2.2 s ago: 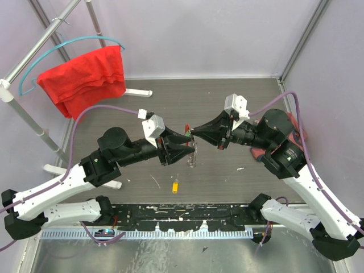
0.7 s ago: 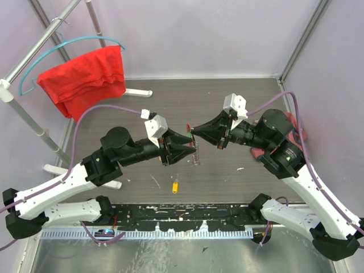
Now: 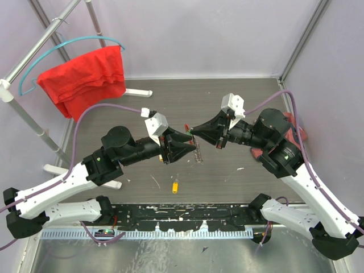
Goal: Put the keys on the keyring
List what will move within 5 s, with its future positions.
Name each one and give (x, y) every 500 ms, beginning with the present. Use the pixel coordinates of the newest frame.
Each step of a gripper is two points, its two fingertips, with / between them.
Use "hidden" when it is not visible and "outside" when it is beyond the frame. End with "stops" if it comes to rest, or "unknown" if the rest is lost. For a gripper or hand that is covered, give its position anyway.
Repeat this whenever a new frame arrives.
metal keyring holder with red handle: (194, 143) (195, 143) (195, 141) (191, 139) (191, 138) (192, 136) (193, 135) (195, 135) (199, 135) stops
key with green tag: (190, 133) (190, 132) (191, 132) (190, 129) (191, 128) (192, 127) (193, 126) (194, 126) stops
robot's left gripper: (192, 138)/(196, 146) (193, 138)/(197, 145) (196, 141)/(196, 142) (194, 141)/(194, 141) (192, 137)/(194, 141) (192, 135)/(196, 142) (191, 134)/(198, 143) (191, 133)/(198, 141) (193, 130)/(200, 137) (196, 130)/(203, 137) (196, 132)/(198, 133)
robot's right gripper: (191, 130)/(191, 130) (191, 130)/(191, 130) (191, 129)/(191, 129) (194, 123)/(194, 123) (194, 122)/(194, 122) (194, 122)/(194, 122) (196, 120)/(196, 120) stops

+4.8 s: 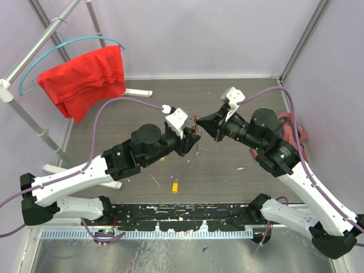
metal keyring holder with red handle: (197, 135) (200, 135) (197, 144) (200, 143) (202, 145) (202, 146) (202, 146) (199, 149) (193, 180) (197, 186) (197, 187)
key with green tag: (196, 125) (198, 130) (200, 139) hidden hidden hidden hidden hidden (205, 181) (216, 196) (217, 197)
key with yellow tag: (175, 185) (175, 185) (175, 185) (175, 185) (175, 185) (175, 185) (175, 185) (174, 184) (163, 179) (164, 174) hidden
robot's left gripper: (195, 131)/(200, 136) (197, 134)/(197, 134) (195, 142)/(195, 142) (195, 140)/(195, 140) (198, 141)/(198, 141) (198, 142)/(198, 142) (198, 142)/(198, 142) (198, 142)/(199, 142) (196, 140)/(200, 144) (179, 136)/(183, 139) (165, 166)/(171, 169)
robot's right gripper: (197, 120)/(197, 120) (198, 120)/(198, 120) (205, 126)/(214, 118) (208, 140)/(214, 136) (199, 140)/(203, 138) (199, 140)/(200, 139) (198, 139)/(199, 139) (199, 139)/(199, 139) (200, 140)/(200, 140) (211, 144)/(216, 144) (208, 171)/(214, 170)

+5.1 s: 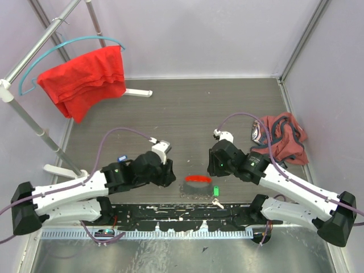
metal keyring holder with red handle: (197, 187) (197, 187) (197, 187) (197, 187) (196, 187) (192, 184) (180, 170) (181, 172) (183, 180) (179, 181) (173, 172)
key with green tag: (217, 197) (217, 197) (217, 197) (217, 197) (216, 197) (210, 195) (175, 179) (167, 181) (173, 191) (186, 201) (175, 192)
robot's left gripper: (167, 173)/(175, 177) (176, 178)/(187, 182) (177, 183)/(185, 185) (179, 185)/(183, 186) (180, 185)/(181, 185) (175, 179)/(175, 179) (178, 162)/(178, 162) (185, 164)/(185, 164) (185, 168)/(185, 168) (178, 165)/(178, 165) (175, 156)/(175, 156)
robot's right gripper: (209, 170)/(216, 169) (217, 165)/(224, 165) (221, 165)/(229, 165) (222, 165)/(230, 165) (222, 165)/(230, 165) (221, 163)/(230, 163) (223, 153)/(234, 151) (210, 153)/(216, 146) (194, 170)/(194, 160) (193, 165)/(193, 154) (186, 158)/(186, 145)

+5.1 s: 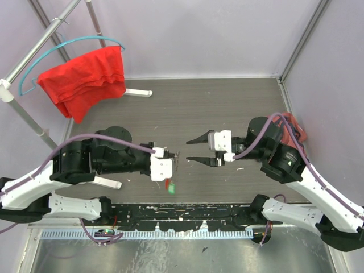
metal keyring holder with red handle: (172, 169) (180, 169) (178, 160) (177, 159) (178, 160) (179, 158) (180, 157) (180, 167) (187, 161) (187, 165) (188, 171)
key with green tag: (172, 189) hidden hidden hidden (181, 167) hidden hidden (184, 184) hidden (180, 169) (185, 185)
robot's left gripper: (174, 155)/(174, 155) (178, 155)/(178, 155) (175, 148)/(175, 148) (176, 148)/(176, 148) (177, 149)/(177, 149) (177, 148)/(177, 148) (174, 143)/(175, 150) (170, 142)/(173, 151) (182, 149)/(184, 159) (186, 153)/(188, 160) (189, 154)/(190, 159)
robot's right gripper: (186, 157)/(186, 143) (180, 151)/(179, 138) (185, 151)/(185, 143) (181, 151)/(180, 144) (180, 151)/(179, 146) (178, 148)/(178, 147) (179, 148)/(179, 148) (181, 146)/(181, 146) (187, 148)/(187, 148) (188, 151)/(188, 151) (188, 153)/(188, 153)

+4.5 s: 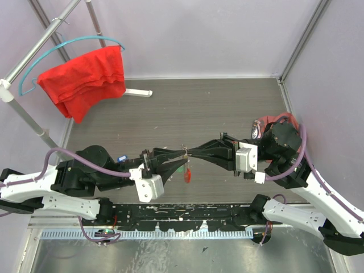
metal keyring holder with red handle: (187, 165) (188, 172) (188, 172) (187, 169) (186, 166) (186, 168) (187, 167) (187, 166) (190, 163) (176, 150) (162, 149)
key with green tag: (180, 169) (185, 187) (185, 188) (186, 180) (185, 169) (184, 172) (186, 172) (186, 172) (194, 171) (177, 160) (159, 163)
robot's left gripper: (187, 153)/(188, 160) (189, 155)/(190, 159) (190, 154)/(190, 156) (189, 152)/(190, 156) (187, 151)/(188, 155) (186, 151)/(187, 155) (188, 152)/(189, 156) (190, 154)/(190, 154) (189, 151)/(189, 151) (173, 134)/(173, 134) (158, 133)/(158, 133)
robot's right gripper: (188, 151)/(188, 151) (188, 153)/(188, 153) (188, 154)/(188, 154) (188, 154)/(188, 154) (188, 153)/(188, 153) (188, 153)/(188, 153) (188, 153)/(188, 153) (189, 153)/(189, 153) (192, 157)/(191, 143) (195, 153)/(197, 143) (197, 153)/(204, 147)

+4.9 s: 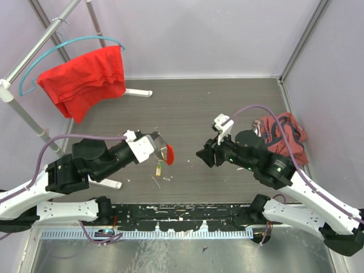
metal keyring holder with red handle: (164, 150) (151, 139) (143, 132) (141, 131) (141, 132) (142, 133) (142, 132) (144, 133) (146, 135) (161, 133) (185, 150)
key with green tag: (160, 164) (152, 150) (145, 141) (141, 144) (141, 143) (142, 148) (142, 146) (142, 143) (144, 148) (161, 145) (192, 171)
key with yellow tag: (161, 173) (161, 173) hidden hidden hidden hidden hidden hidden hidden (178, 145) (197, 151)
robot's left gripper: (158, 133)/(158, 133) (144, 125)/(144, 125) (136, 119)/(136, 119) (135, 118)/(135, 118) (135, 118)/(135, 118) (135, 118)/(135, 118) (135, 118)/(135, 118) (135, 118)/(135, 118) (139, 120)/(139, 120) (155, 116)/(155, 116) (184, 134)/(184, 134)
robot's right gripper: (197, 153)/(204, 146) (181, 174)/(189, 167) (158, 184)/(162, 176) (156, 180)/(159, 173) (155, 179)/(158, 172) (157, 179)/(159, 174) (158, 177)/(158, 176) (158, 165)/(158, 165) (167, 153)/(167, 153) (179, 137)/(179, 137) (200, 145)/(200, 145)

